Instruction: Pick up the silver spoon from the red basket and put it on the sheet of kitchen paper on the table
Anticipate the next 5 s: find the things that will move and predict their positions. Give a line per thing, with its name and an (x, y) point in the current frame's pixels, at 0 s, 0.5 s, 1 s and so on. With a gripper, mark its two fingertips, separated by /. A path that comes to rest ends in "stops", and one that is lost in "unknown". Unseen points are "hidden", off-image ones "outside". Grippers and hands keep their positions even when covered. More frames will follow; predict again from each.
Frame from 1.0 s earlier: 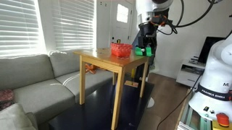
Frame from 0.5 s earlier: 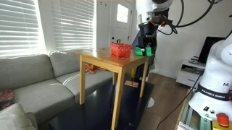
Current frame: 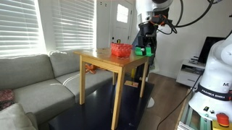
gripper: (153, 53)/(145, 55) (149, 37)/(142, 37) (140, 30)/(134, 30) (133, 33)/(127, 32) (130, 36)/(125, 36) (128, 41)/(122, 41) (128, 45)/(122, 46) (126, 47)/(121, 48) (125, 48)/(121, 48) (125, 50)/(121, 50) (124, 51)/(122, 51)

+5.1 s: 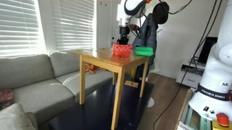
silver spoon: hidden hidden (124, 43) (126, 35) (127, 30) (125, 36) (122, 41) hidden hidden hidden hidden
gripper: (123, 51)/(123, 51) (123, 49)/(123, 49) (126, 42)/(125, 42) (127, 33)/(127, 33) (128, 29)/(128, 29) (126, 34)/(126, 34) (122, 41)/(122, 41) (121, 46)/(121, 46) (121, 50)/(121, 50) (122, 44)/(118, 45) (134, 31)/(127, 33)

